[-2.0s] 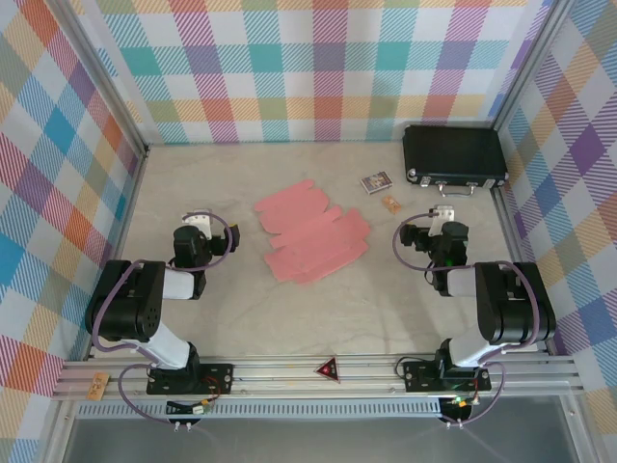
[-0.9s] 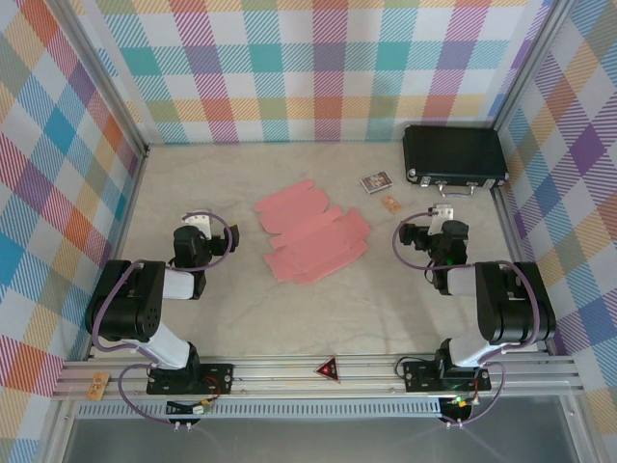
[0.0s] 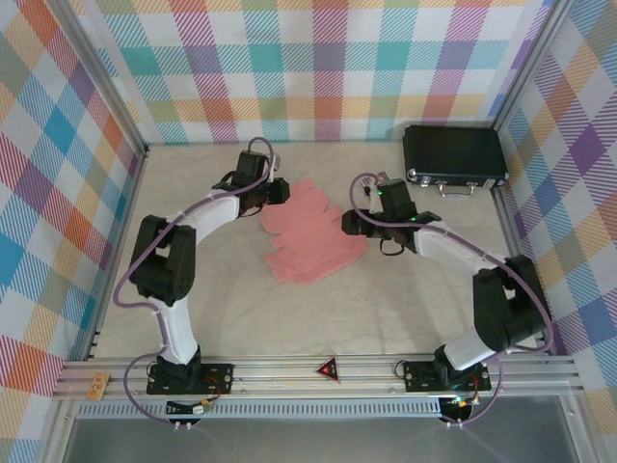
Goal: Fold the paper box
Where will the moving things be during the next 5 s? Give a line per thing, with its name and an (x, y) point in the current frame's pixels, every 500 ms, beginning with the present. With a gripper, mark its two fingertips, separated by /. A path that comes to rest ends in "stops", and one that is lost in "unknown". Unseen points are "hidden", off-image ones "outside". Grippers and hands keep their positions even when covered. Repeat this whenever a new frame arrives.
pink paper box: (311, 233) (310, 235) (307, 236) (304, 236) (302, 237) (301, 240) (300, 243) (299, 244) stops
robot's left gripper: (281, 190)/(285, 190) (289, 209)/(289, 209) (272, 233)/(273, 233) (286, 257)/(292, 255) (284, 226)/(288, 225) (280, 254)/(282, 254) (285, 264)/(289, 262) (272, 219)/(283, 215) (260, 199)/(274, 196) (259, 199)/(274, 196) (258, 203)/(273, 201)
robot's right gripper: (346, 222)/(365, 223) (325, 247)/(326, 247) (323, 240)/(325, 240) (308, 217)/(312, 217) (324, 222)/(328, 222) (323, 224)/(326, 224) (309, 218)/(313, 218) (311, 215)/(316, 215) (309, 231)/(311, 231) (308, 238)/(309, 238) (307, 238)/(309, 238)

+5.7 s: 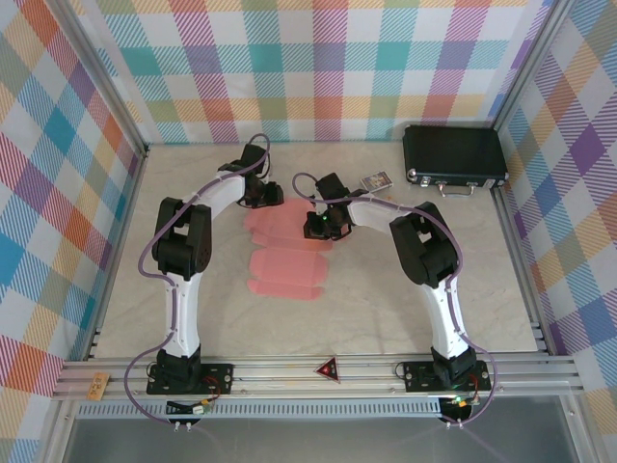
robot's left gripper: (267, 203)/(277, 201) (272, 198)/(284, 197) (279, 201)/(286, 201) (275, 201)/(286, 201) (280, 213)/(287, 213) (292, 238)/(292, 238) (292, 241)/(292, 240) (292, 241)/(292, 241) (292, 240)/(293, 240) (294, 239)/(294, 239) (286, 235)/(296, 233)
robot's right gripper: (306, 237)/(307, 238) (306, 238)/(307, 238) (304, 237)/(305, 238) (304, 237)/(306, 237) (320, 219)/(323, 220) (333, 196)/(342, 198) (332, 206)/(342, 208) (327, 205)/(334, 207) (315, 197)/(323, 200) (311, 202)/(319, 204) (317, 201)/(327, 203)

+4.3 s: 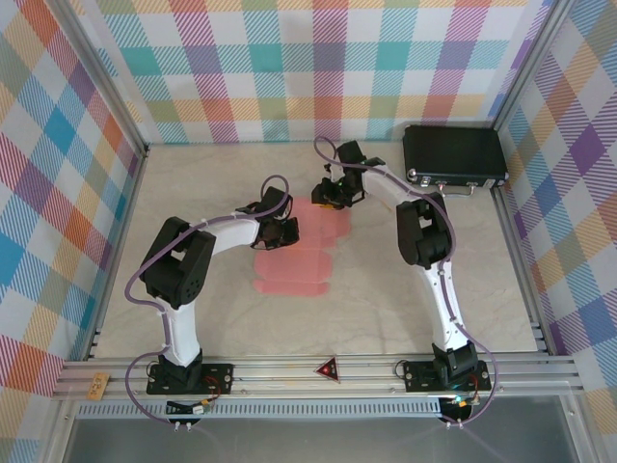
robot's left gripper: (293, 239)/(293, 239) (292, 240)/(295, 239) (263, 226)/(277, 223) (248, 243)/(264, 237) (254, 245)/(267, 240) (260, 242)/(271, 238) (272, 236)/(283, 234) (267, 232)/(279, 230) (286, 234)/(286, 234) (290, 244)/(290, 244) (289, 244)/(289, 244)
robot's right gripper: (312, 204)/(320, 206) (314, 203)/(323, 205) (309, 221)/(317, 221) (306, 242)/(313, 242) (305, 244)/(311, 245) (304, 244)/(311, 245) (302, 245)/(309, 246) (303, 243)/(310, 243) (320, 235)/(330, 236) (326, 237)/(339, 240) (321, 240)/(333, 243)

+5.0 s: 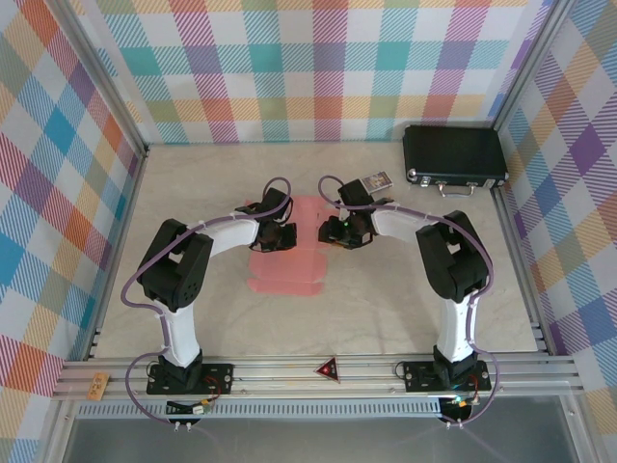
robot's left gripper: (289, 244)/(289, 244) (289, 244)/(289, 244) (289, 244)/(289, 244) (289, 244)/(289, 244) (283, 221)/(291, 221) (259, 227)/(267, 226) (272, 265)/(272, 265) (269, 271)/(269, 271) (263, 260)/(263, 260) (264, 257)/(264, 257) (276, 254)/(276, 254)
robot's right gripper: (321, 240)/(333, 243) (315, 241)/(325, 244) (305, 237)/(313, 239) (305, 238)/(313, 241) (308, 224)/(317, 226) (300, 216)/(309, 217) (299, 220)/(303, 220) (306, 227)/(310, 227) (319, 242)/(324, 243) (314, 224)/(325, 225) (336, 204)/(352, 202)

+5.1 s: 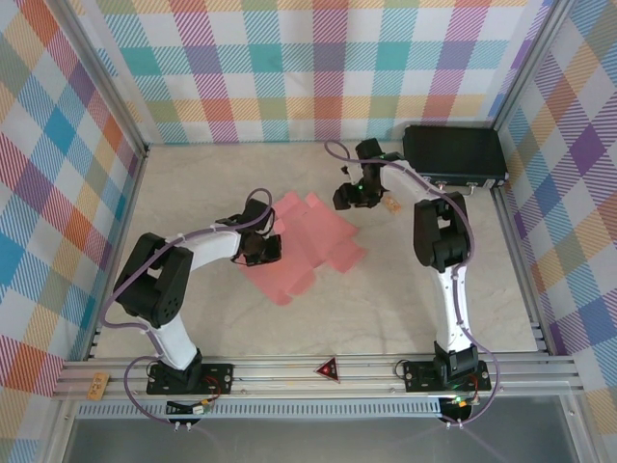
pink paper box: (303, 244) (303, 244) (303, 243) (303, 243) (303, 242) (303, 242) (302, 242) (303, 241) (306, 236) (309, 231) (309, 228)
robot's left gripper: (275, 256)/(275, 256) (273, 257)/(274, 257) (273, 257)/(274, 257) (273, 257)/(274, 257) (273, 257)/(274, 257) (273, 257)/(274, 257) (274, 257)/(274, 257) (274, 257)/(274, 257) (274, 257)/(274, 257) (288, 243)/(288, 243) (288, 241)/(291, 239)
robot's right gripper: (338, 208)/(353, 206) (334, 217)/(348, 215) (332, 223)/(344, 221) (330, 222)/(342, 220) (328, 215)/(337, 213) (328, 216)/(335, 213) (326, 215)/(332, 211) (326, 215)/(331, 212) (330, 213)/(331, 213) (329, 200)/(330, 200) (324, 197)/(325, 197)

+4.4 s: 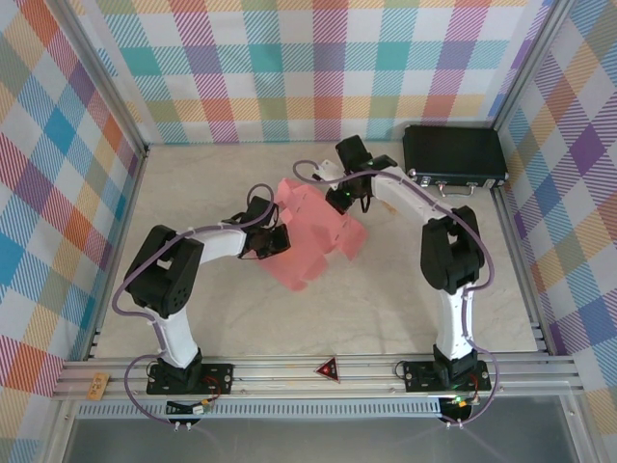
robot's left gripper: (285, 245)/(285, 245) (292, 240)/(293, 240) (276, 248)/(276, 248) (277, 256)/(277, 256) (281, 254)/(282, 254) (253, 240)/(263, 235) (219, 216)/(229, 210) (238, 215)/(248, 211) (248, 213)/(257, 210) (259, 213)/(267, 211) (267, 213)/(273, 211)
robot's right gripper: (331, 201)/(331, 201) (325, 197)/(325, 196) (321, 194)/(321, 193) (313, 200)/(313, 199) (309, 203)/(309, 203) (308, 199)/(308, 198) stops

